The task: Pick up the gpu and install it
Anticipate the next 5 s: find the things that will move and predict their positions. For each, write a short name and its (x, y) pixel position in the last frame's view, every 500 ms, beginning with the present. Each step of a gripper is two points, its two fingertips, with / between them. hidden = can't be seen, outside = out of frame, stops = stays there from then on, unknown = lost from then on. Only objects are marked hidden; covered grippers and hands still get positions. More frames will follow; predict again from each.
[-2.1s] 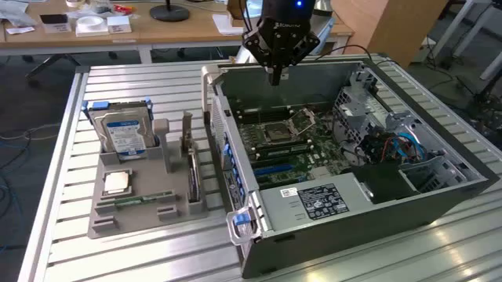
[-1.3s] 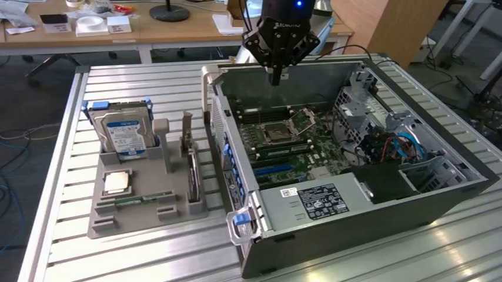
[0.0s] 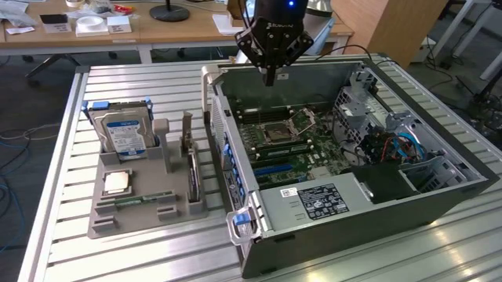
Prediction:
gripper: (268, 82)/(266, 83) (265, 83)/(263, 83) (263, 83)/(261, 83) (260, 83)/(258, 83) (258, 83)/(256, 84) (255, 84)/(253, 84) (253, 84)/(251, 84) (250, 84)/(247, 84) (246, 84)/(244, 85) (243, 85)/(241, 85) (241, 85)/(239, 85)

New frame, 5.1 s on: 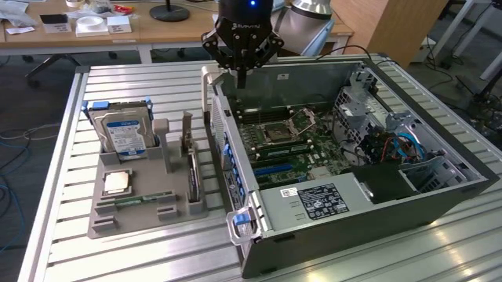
gripper: (240, 85)/(238, 85) (238, 85)/(236, 85) (237, 85)/(235, 85) (236, 85)/(234, 85) (235, 85)/(233, 85) (234, 85)/(232, 85) (233, 85)/(231, 86) (231, 86)/(228, 86) (226, 86)/(223, 86) (220, 87)/(218, 87) (216, 87)/(214, 87)

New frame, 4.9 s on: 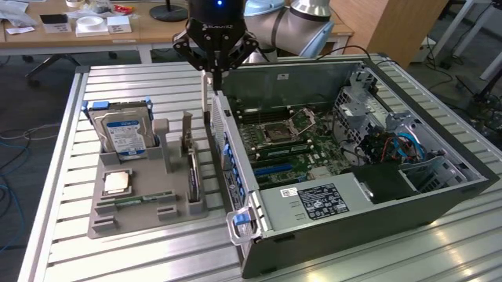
gripper: (217, 87)/(215, 87) (213, 88)/(211, 88) (211, 88)/(209, 88) (209, 88)/(207, 88) (208, 88)/(206, 88) (207, 88)/(205, 88) (204, 89)/(202, 89) (199, 89)/(197, 89) (194, 90)/(192, 90) (189, 90)/(187, 90) (185, 91)/(183, 91)

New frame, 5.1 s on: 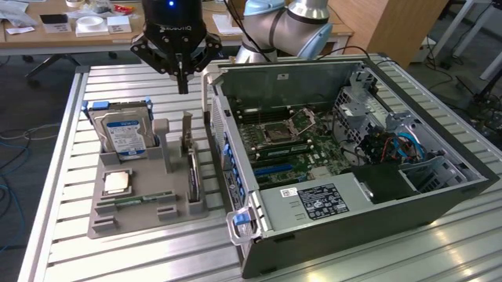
gripper: (185, 91)/(182, 91) (184, 91)/(182, 91) (184, 91)/(182, 91) (184, 92)/(182, 92) (185, 94)/(182, 95) (185, 97)/(182, 97) (185, 99)/(182, 99) (185, 103)/(182, 103) (185, 106)/(182, 107) (184, 109)/(182, 109) (183, 111)/(181, 111)

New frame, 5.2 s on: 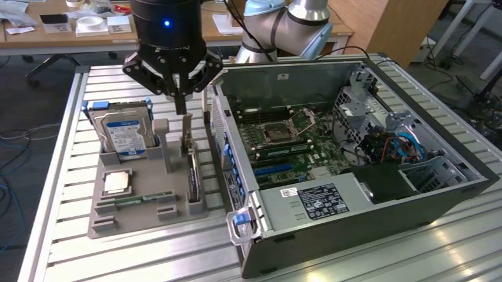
gripper: (183, 111)/(180, 112) (181, 112)/(179, 112) (180, 112)/(178, 113) (180, 112)/(178, 113) (181, 112)/(178, 113) (186, 112)/(172, 113) (191, 111)/(167, 113) (191, 114)/(168, 115) (191, 118)/(169, 119) (191, 122)/(169, 123) (192, 126)/(170, 127)

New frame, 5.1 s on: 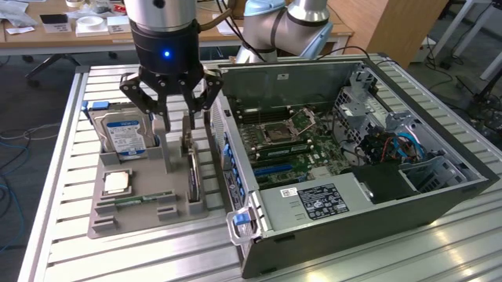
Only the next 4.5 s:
gripper: (192, 126)/(170, 128) (192, 130)/(171, 132) (192, 132)/(171, 134) (193, 132)/(172, 134) (194, 133)/(173, 135) (195, 137)/(174, 139) (195, 140)/(175, 142) (195, 144)/(175, 146) (195, 147)/(176, 149) (196, 149)/(176, 151)

